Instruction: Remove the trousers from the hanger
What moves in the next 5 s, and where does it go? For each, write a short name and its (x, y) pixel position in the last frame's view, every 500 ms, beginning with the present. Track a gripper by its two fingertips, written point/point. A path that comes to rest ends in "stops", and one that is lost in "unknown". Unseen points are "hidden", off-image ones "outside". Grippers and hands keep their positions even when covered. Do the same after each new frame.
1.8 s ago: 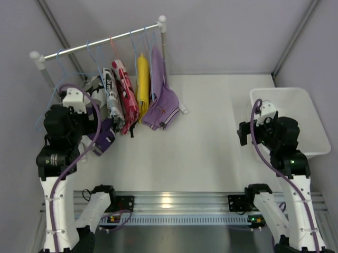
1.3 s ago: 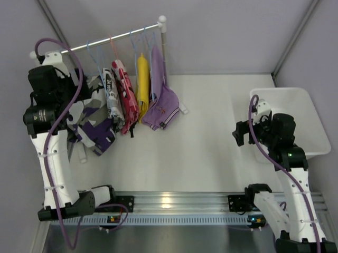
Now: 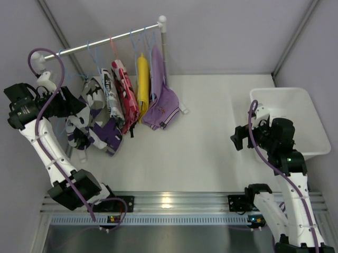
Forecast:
purple camouflage trousers: (94, 118) (95, 118) (96, 117) (98, 118) (102, 118) (102, 118) (102, 119) (104, 125) (109, 132) (133, 124) (143, 109)
light blue wire hanger: (73, 93) (76, 92) (78, 92) (80, 92) (86, 93) (89, 92) (87, 89) (88, 99) (93, 113) (108, 108) (118, 96)
robot's left gripper: (77, 105)/(86, 104) (84, 97)/(90, 95) (86, 91)/(91, 89) (82, 88)/(91, 86) (93, 89)/(98, 88) (101, 90)/(101, 90) (97, 85)/(97, 84) (92, 88)/(92, 87) (103, 109)/(103, 109) (118, 116)/(118, 116) (114, 92)/(115, 92)

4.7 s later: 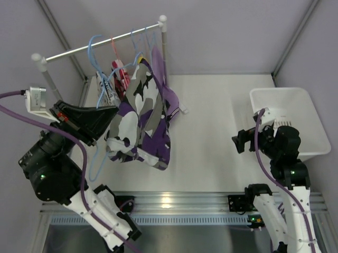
purple camouflage trousers: (141, 120) (144, 103) (121, 117) (109, 123) (135, 117) (164, 114) (182, 113) (200, 112) (207, 108) (209, 108) (212, 107)
light blue wire hanger: (112, 104) (121, 92) (102, 90) (97, 87) (134, 82) (175, 79) (195, 77) (216, 75) (220, 70) (222, 70) (224, 71)
robot's left gripper: (115, 106)/(116, 106) (116, 91)/(116, 91) (100, 91)/(101, 91) (94, 76)/(94, 76) (123, 57)/(123, 56) (191, 78)/(191, 78) (221, 78)/(221, 78) (228, 72)/(228, 72) (231, 66)/(231, 66) (235, 66)/(235, 66) (238, 67)/(238, 67)
robot's right gripper: (233, 137)/(252, 129) (234, 134)/(254, 126) (234, 134)/(254, 126) (234, 134)/(254, 127) (235, 133)/(254, 127) (234, 131)/(254, 124) (230, 130)/(248, 118) (227, 133)/(244, 117) (206, 138)/(220, 121) (209, 131)/(226, 118) (209, 123)/(228, 111)

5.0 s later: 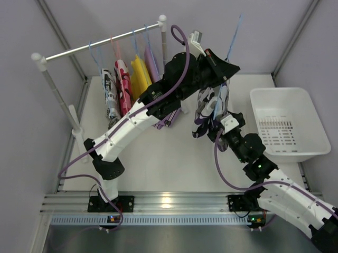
purple camouflage trousers: (212, 107) (213, 111) (214, 113) (215, 111) (218, 104) (220, 97) (229, 97) (233, 99) (239, 93) (244, 82) (258, 76)
light blue wire hanger: (224, 71) (224, 72) (224, 73) (224, 73) (221, 72) (219, 70) (216, 79) (212, 86) (208, 93) (205, 98) (204, 101)
robot's left gripper: (238, 67)/(238, 67) (238, 69)/(238, 69) (239, 72)/(239, 72) (239, 72)/(239, 72) (238, 72)/(239, 71) (235, 69)/(235, 69) (217, 74)/(217, 74) (215, 88)/(216, 88) (212, 90)/(212, 90) (211, 96)/(211, 96) (207, 101)/(208, 101)
robot's right gripper: (209, 123)/(228, 111) (213, 105)/(235, 96) (214, 102)/(235, 92) (209, 107)/(228, 94) (211, 102)/(229, 93) (223, 87)/(232, 84) (237, 77)/(247, 74) (250, 67)/(261, 64) (261, 48)/(274, 45) (270, 19)/(285, 16) outside

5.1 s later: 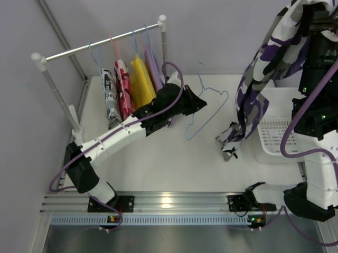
purple camouflage trousers: (264, 75) (268, 103) (259, 113) (257, 119) (261, 120) (265, 119) (265, 119) (265, 119) (265, 119) (265, 119) (268, 115)
light blue wire hanger: (204, 102) (203, 104) (197, 100) (191, 96) (182, 91) (172, 86) (168, 86) (161, 84) stops
robot's left gripper: (206, 103)/(206, 103) (203, 106)/(203, 106) (197, 101)/(197, 101) (191, 96)/(191, 96) (187, 92)/(187, 92) (171, 85)/(171, 85) (168, 84)/(168, 84) (160, 81)/(160, 81) stops
robot's right gripper: outside outside (312, 47)/(326, 44) (306, 94)/(316, 94) (285, 106)/(311, 101) (254, 139)/(265, 117) (234, 138)/(238, 117) (230, 155)/(225, 135) (228, 156)/(223, 136) (229, 140)/(229, 137) (240, 101)/(240, 101)

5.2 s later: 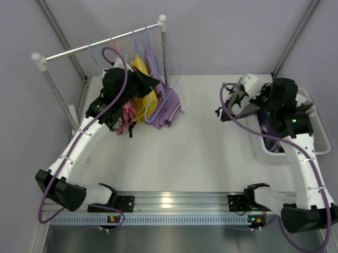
purple camouflage trousers: (268, 114) (274, 117) (278, 122) stops
light blue wire hanger: (160, 84) (160, 85) (160, 86) (143, 90) (109, 96) (87, 99) (88, 95) (88, 78) (91, 80) (95, 86) (96, 86)
robot's left gripper: (159, 81)/(159, 81) (160, 82)/(160, 82) (162, 85)/(163, 85) (150, 87)/(150, 87) (112, 84)/(112, 84) (81, 111)/(81, 111) (89, 95)/(89, 95) (92, 75)/(92, 75) (90, 84)/(91, 84) (83, 95)/(104, 90) (87, 82)/(110, 83)
robot's right gripper: (267, 94)/(267, 94) (297, 110)/(297, 110) (286, 121)/(287, 121) (282, 115)/(302, 104) (290, 79)/(317, 68) (267, 74)/(291, 62) (256, 75)/(279, 63) (251, 86)/(272, 75) (249, 91)/(269, 80) (249, 92)/(269, 82) (245, 104)/(266, 96)

